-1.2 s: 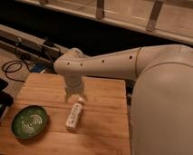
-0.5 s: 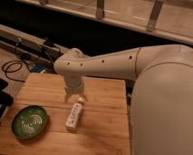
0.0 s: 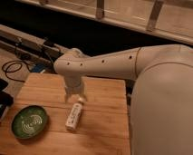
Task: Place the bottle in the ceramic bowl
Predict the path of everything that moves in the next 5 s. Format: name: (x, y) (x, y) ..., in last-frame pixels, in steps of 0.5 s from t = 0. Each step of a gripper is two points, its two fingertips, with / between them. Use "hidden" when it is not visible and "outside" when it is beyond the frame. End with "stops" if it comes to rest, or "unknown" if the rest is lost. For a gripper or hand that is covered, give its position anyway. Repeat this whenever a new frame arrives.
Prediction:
small white bottle: (75, 115) (75, 115) (75, 115) (75, 115) (75, 115) (75, 115) (75, 115) (75, 115) (77, 113) (75, 106) (62, 97)
robot's right gripper: (68, 101)/(87, 100) (68, 101)/(87, 100) (68, 101)/(87, 100) (71, 106)/(88, 105) (71, 107)/(88, 106) (71, 109)/(88, 108) (69, 112)/(86, 111) (67, 115)/(83, 115) (75, 115)/(80, 115) (77, 109)/(79, 109) (65, 97)/(66, 96)

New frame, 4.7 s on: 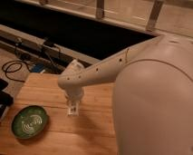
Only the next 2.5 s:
small white bottle: (74, 102) (52, 98) (30, 108) (28, 109) (30, 113) (34, 119)
robot's right gripper: (75, 103)/(76, 103) (55, 97)/(56, 97) (26, 109)/(29, 108) (19, 113)/(33, 106) (14, 116)/(38, 103) (13, 116)/(38, 103)

